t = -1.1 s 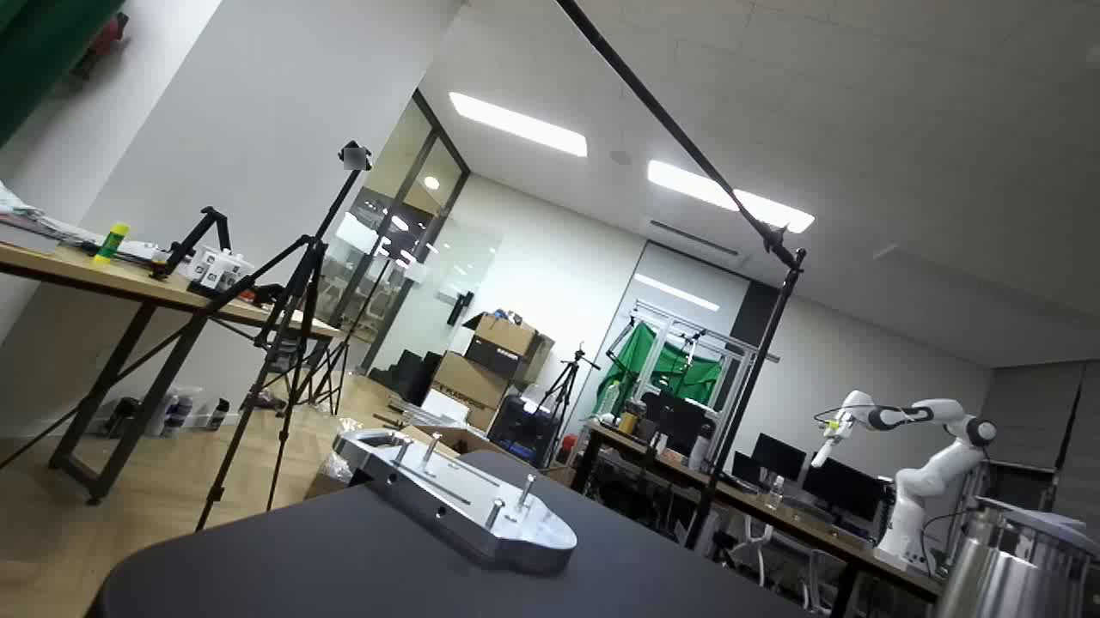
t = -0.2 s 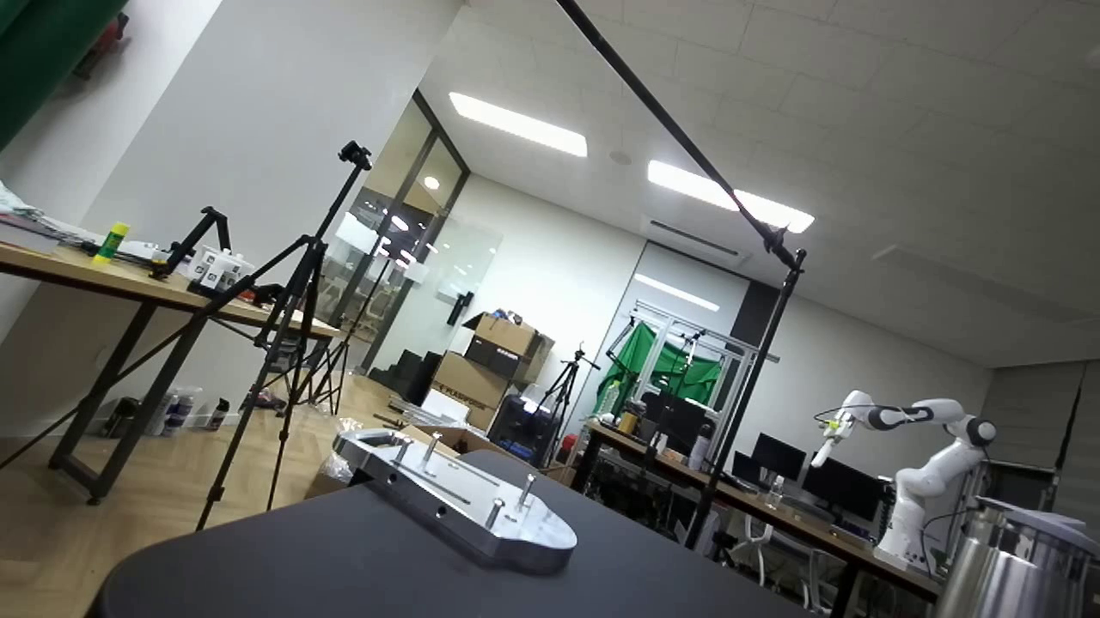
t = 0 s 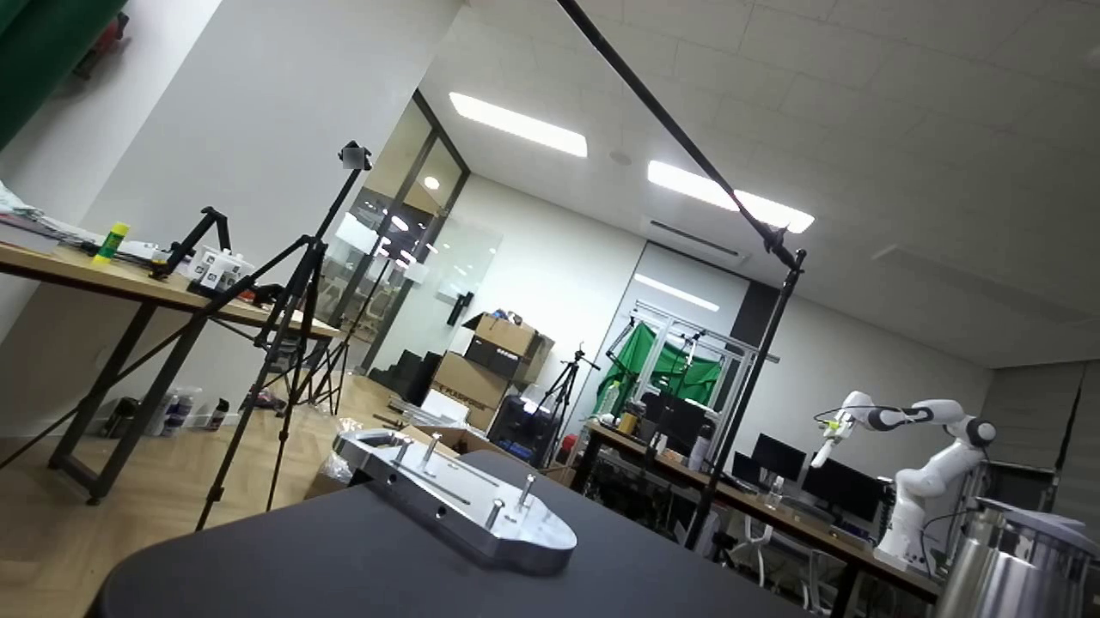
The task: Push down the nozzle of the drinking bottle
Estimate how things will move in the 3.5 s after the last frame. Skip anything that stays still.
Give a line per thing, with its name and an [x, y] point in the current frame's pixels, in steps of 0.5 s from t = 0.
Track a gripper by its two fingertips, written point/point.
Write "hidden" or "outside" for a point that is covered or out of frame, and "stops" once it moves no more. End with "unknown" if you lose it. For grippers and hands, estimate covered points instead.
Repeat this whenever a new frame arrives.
black robot gripper: outside outside outside [1095, 498]/[1098, 501] [1073, 517]/[1082, 522] [1045, 541]/[1062, 548] outside outside

